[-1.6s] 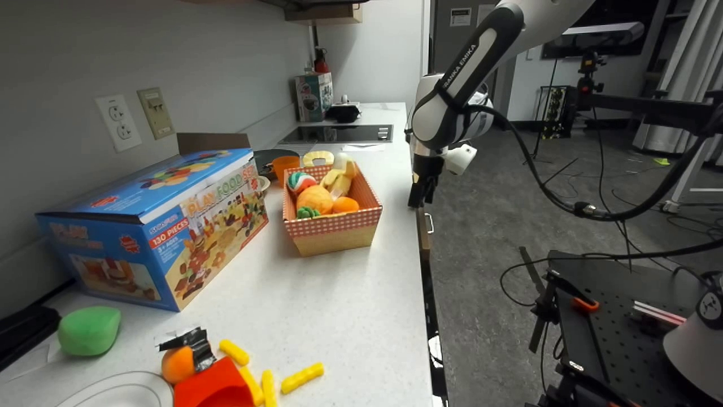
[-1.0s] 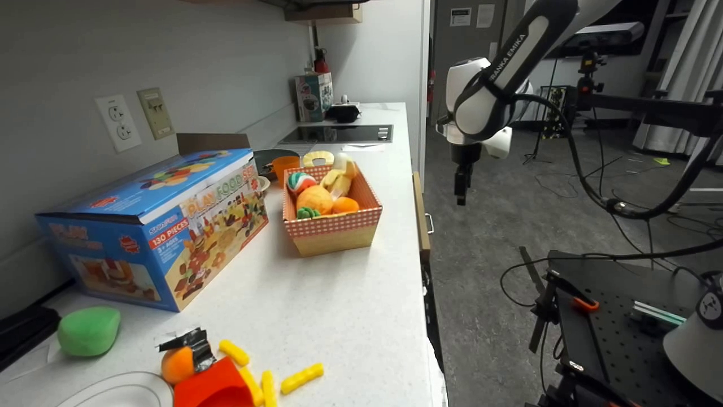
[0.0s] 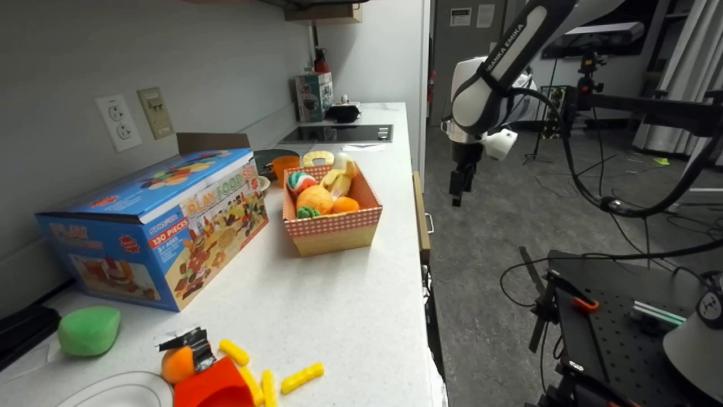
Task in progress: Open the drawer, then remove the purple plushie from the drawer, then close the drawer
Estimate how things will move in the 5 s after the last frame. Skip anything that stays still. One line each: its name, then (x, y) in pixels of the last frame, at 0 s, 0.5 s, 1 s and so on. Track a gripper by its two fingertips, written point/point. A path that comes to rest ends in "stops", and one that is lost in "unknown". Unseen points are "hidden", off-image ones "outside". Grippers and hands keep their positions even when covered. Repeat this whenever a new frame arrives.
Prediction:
gripper: (466, 190)/(457, 204) (451, 194)/(433, 202) (443, 200)/(422, 205) (444, 203)/(422, 207) (449, 203)/(425, 205) (460, 209)/(437, 212) (457, 208)/(434, 210) (455, 220)/(431, 223) (454, 222)/(430, 224) (471, 225)/(447, 229) (474, 221)/(449, 223)

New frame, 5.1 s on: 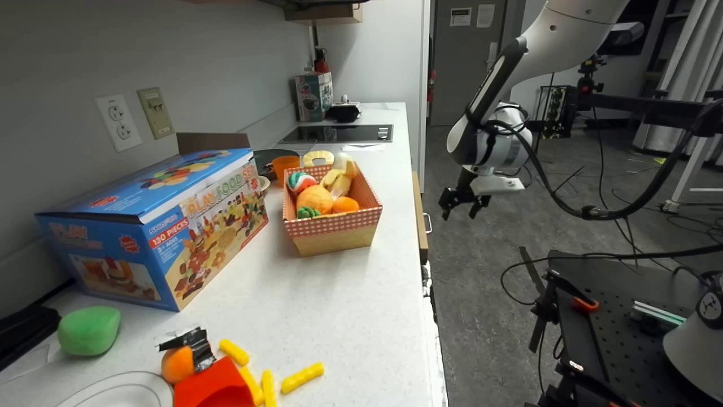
white drawer with wooden front: (419, 220) (419, 220) (419, 220) (419, 220) (419, 220) (425, 224) (430, 227) (437, 230) (444, 231) stops
gripper: (470, 216)/(445, 218) (468, 213)/(443, 215) (467, 221)/(441, 220) (460, 225)/(433, 219) (453, 227)/(427, 219) (456, 232)/(430, 224) (468, 229)/(442, 222) (477, 230)/(451, 223) (491, 230)/(464, 223) (499, 230)/(472, 223) (499, 230)/(472, 223)

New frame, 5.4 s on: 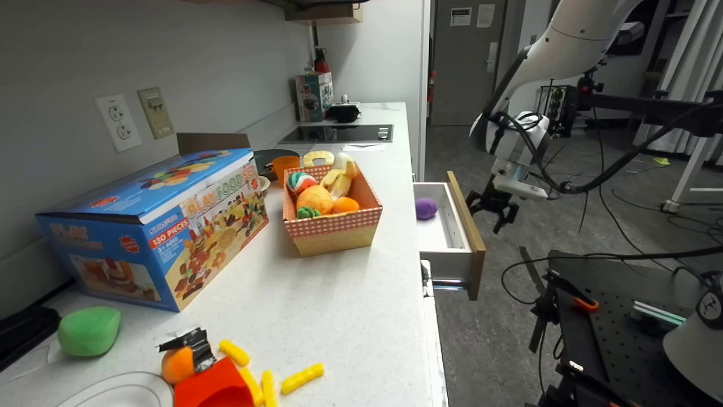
gripper: (495, 231)/(469, 224) (511, 209)/(487, 201) (500, 161)/(480, 153) (504, 183)/(487, 176) (513, 227)/(500, 226) (516, 227)/(505, 229) (516, 226)/(505, 228) (495, 199)/(486, 202) (478, 184)/(469, 188) (475, 180)/(466, 184) (453, 169)/(441, 175)

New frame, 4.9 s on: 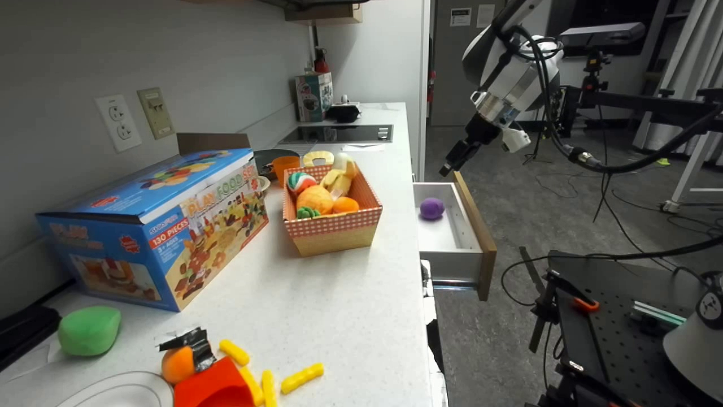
gripper: (455, 169)/(444, 174) (448, 178)/(435, 186) (449, 178)/(438, 188) (445, 186)/(438, 201) (437, 186)/(433, 203) (434, 188)/(431, 206) (430, 197)/(428, 213) (430, 198)/(427, 214) (427, 201)/(426, 209) (425, 204)/(425, 205) (430, 202)/(430, 202)

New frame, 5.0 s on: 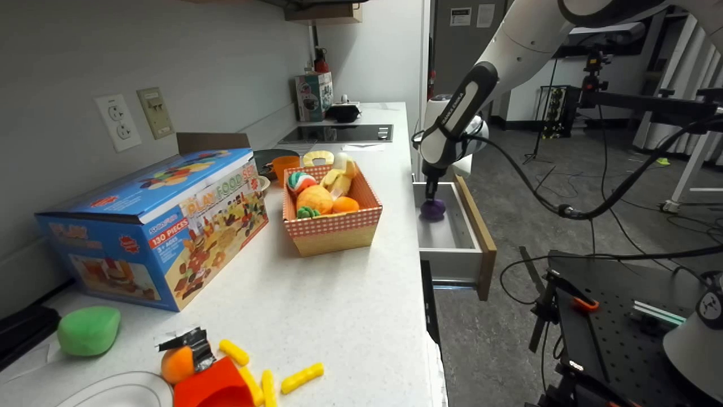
purple plushie: (433, 209) (429, 208) (428, 209) (437, 205) (431, 192) (417, 175) (403, 157) (379, 144) (362, 142) (359, 151) (363, 158)
gripper: (430, 202)/(430, 202) (426, 201)/(426, 201) (424, 206)/(424, 207) (437, 197)/(437, 198) (436, 198)/(436, 199) (427, 170)/(427, 171) (408, 150)/(408, 151) (380, 134)/(380, 135) (363, 132)/(363, 133) (365, 144)/(366, 145) (369, 149)/(372, 151)

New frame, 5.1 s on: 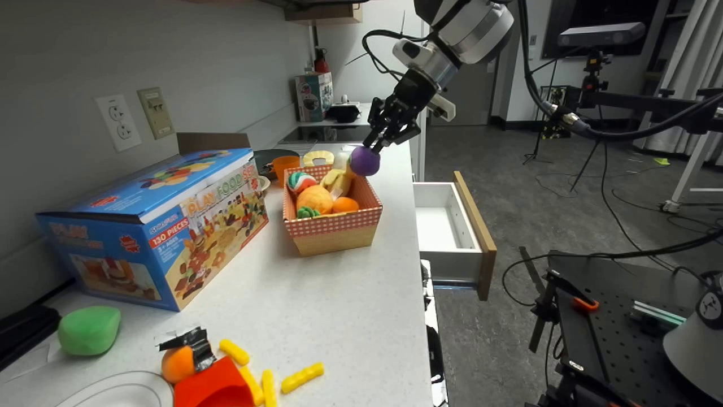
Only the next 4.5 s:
purple plushie: (364, 161) (418, 192) (449, 247) (450, 256) stops
gripper: (367, 147)/(374, 153) (363, 138)/(385, 156) (364, 135)/(389, 155) (364, 135)/(389, 155) (368, 139)/(389, 157) (372, 143)/(389, 159) (381, 140)/(399, 157) (409, 157)/(428, 170) (427, 179)/(443, 189) (439, 196)/(453, 206)

